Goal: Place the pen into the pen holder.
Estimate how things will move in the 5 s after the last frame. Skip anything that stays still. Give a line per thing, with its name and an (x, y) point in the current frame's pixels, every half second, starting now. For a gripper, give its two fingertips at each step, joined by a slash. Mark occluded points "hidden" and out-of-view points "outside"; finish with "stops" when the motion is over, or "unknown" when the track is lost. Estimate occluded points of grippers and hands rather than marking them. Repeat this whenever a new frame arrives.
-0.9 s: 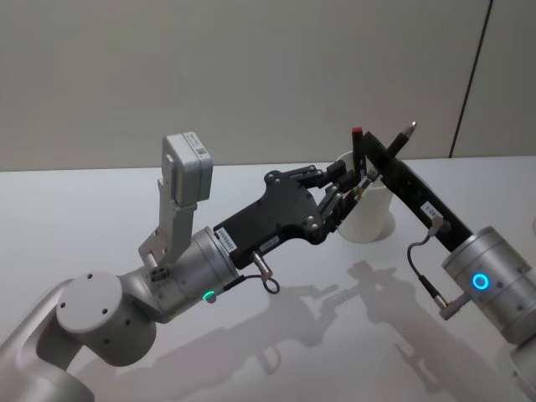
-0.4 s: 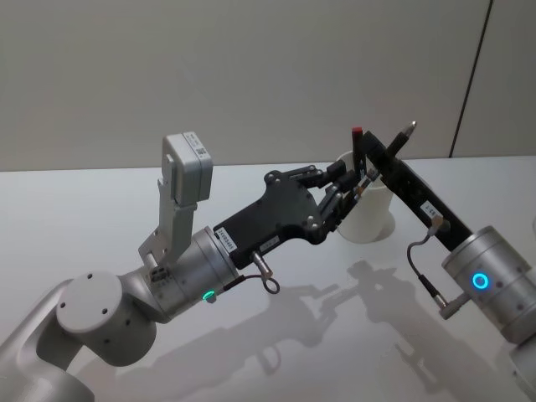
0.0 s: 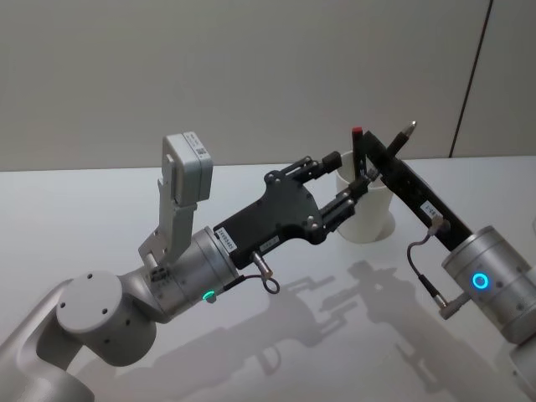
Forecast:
black pen with silver tip: (374, 173) (375, 172) (384, 163) (407, 138) (424, 109) (422, 91) (402, 102) (387, 123) (361, 174) (353, 189) (353, 189)
robot's left gripper: (341, 161)/(363, 182) (331, 152)/(373, 192) stops
robot's right gripper: (366, 135)/(369, 138) (366, 135)/(369, 138) (375, 127)/(379, 129) (397, 104)/(402, 104) (415, 67)/(422, 66) (410, 52)/(417, 49) (385, 70)/(392, 67) (369, 95)/(375, 92) (355, 107)/(375, 96) (344, 115)/(383, 94) (359, 101)/(404, 80)

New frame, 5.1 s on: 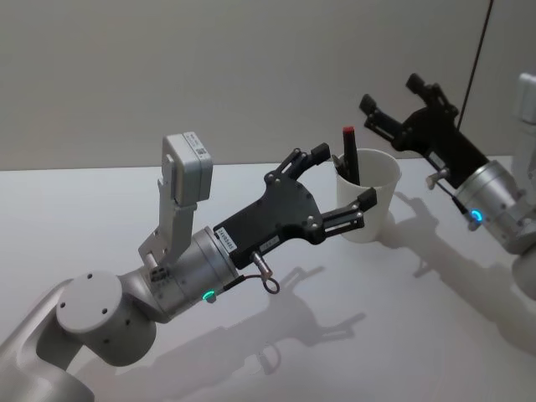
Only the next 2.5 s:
robot's left gripper: (330, 151)/(373, 194) (327, 151)/(371, 193) (298, 150)/(346, 186) (263, 147)/(314, 178) (228, 142)/(282, 170) (222, 141)/(276, 169)
robot's right gripper: (365, 97)/(411, 76) (378, 93)/(426, 74) (387, 125)/(437, 107) (399, 156)/(452, 138) (411, 183)/(468, 165) (412, 186)/(469, 168)

